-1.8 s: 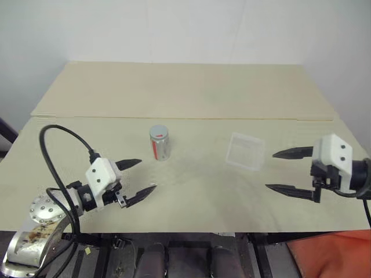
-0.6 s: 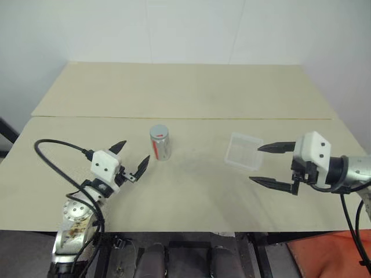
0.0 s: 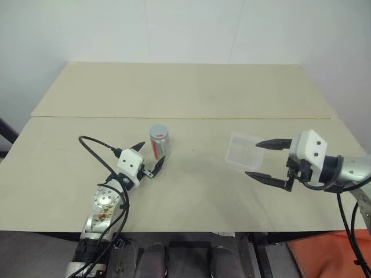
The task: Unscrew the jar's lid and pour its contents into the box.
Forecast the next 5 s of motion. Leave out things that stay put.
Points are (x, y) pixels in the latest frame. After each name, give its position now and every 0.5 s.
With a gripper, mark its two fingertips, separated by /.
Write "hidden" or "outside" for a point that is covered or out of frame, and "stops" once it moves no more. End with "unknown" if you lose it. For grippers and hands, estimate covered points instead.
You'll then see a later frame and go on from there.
silver jar with red stripe: (161, 145) (161, 145) (161, 145) (169, 143) (180, 143) (184, 144) (183, 144) (186, 148) (188, 152) stops
gray lid with red mark: (159, 132) (159, 132) (159, 132) (169, 130) (181, 130) (184, 131) (184, 130) (187, 135) (189, 139) stops
left gripper: (146, 141)/(165, 155) (152, 137)/(171, 148) (156, 137)/(171, 144) (165, 137)/(179, 144) (175, 137)/(190, 146) (179, 138)/(193, 147) (179, 138)/(193, 147) (181, 142)/(195, 152) (185, 144)/(200, 154) stops
right gripper: (255, 145)/(245, 172) (256, 145)/(245, 172) (256, 142)/(244, 169) (220, 126)/(202, 147) (193, 117)/(171, 133) (190, 119)/(170, 133) (187, 120)/(171, 133) (186, 125)/(175, 142) (182, 130)/(183, 150) (176, 131)/(183, 154) (183, 117)/(179, 143)

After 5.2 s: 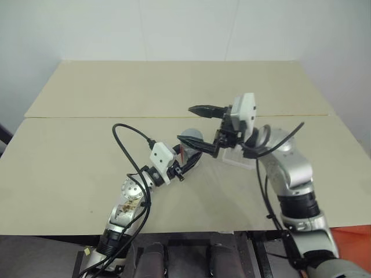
right gripper: (188, 109)/(177, 137) (194, 113)/(171, 131) (195, 117)/(172, 131) (192, 120)/(174, 131) (190, 123)/(178, 140) (183, 128)/(185, 149) (185, 121)/(184, 147) (186, 112)/(182, 144) (192, 114)/(186, 145) (199, 119)/(192, 148) (207, 123)/(199, 151)

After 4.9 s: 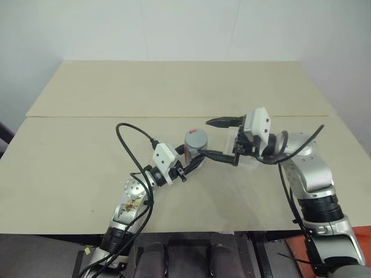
gray lid with red mark: (196, 138) (197, 140) (198, 140) (198, 140) (198, 141) (198, 141) (214, 132) (230, 122) (265, 126) (276, 149) (287, 172)
right gripper: (205, 123)/(198, 151) (212, 123)/(204, 153) (187, 119)/(177, 147) (194, 121)/(183, 148) (203, 125)/(193, 152) (200, 129)/(190, 155) (216, 121)/(206, 141) (232, 113)/(221, 128) (268, 118)/(254, 127) (284, 140)/(265, 147) (300, 161)/(277, 166)

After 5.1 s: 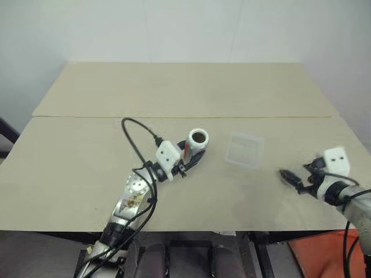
silver jar with red stripe: (195, 146) (220, 124) (239, 119) (243, 123) (224, 123) (205, 124) (195, 127) (194, 130) (194, 133) stops
left gripper: (191, 139)/(205, 150) (220, 115)/(228, 124) (243, 108)/(247, 116) (249, 117)/(255, 119) (226, 119)/(235, 121) (203, 121)/(215, 123) (188, 126)/(203, 130) (180, 134)/(196, 141) (171, 142)/(189, 153) (134, 150)/(149, 167) (122, 158)/(134, 179)
right gripper: (303, 165)/(279, 170) (296, 155)/(271, 166) (294, 157)/(268, 169) (296, 160)/(268, 170) (290, 158)/(264, 169) (284, 157)/(259, 168) (280, 156)/(256, 168) (280, 156)/(256, 168) (279, 156)/(256, 169) (292, 160)/(273, 180) (301, 160)/(291, 189)

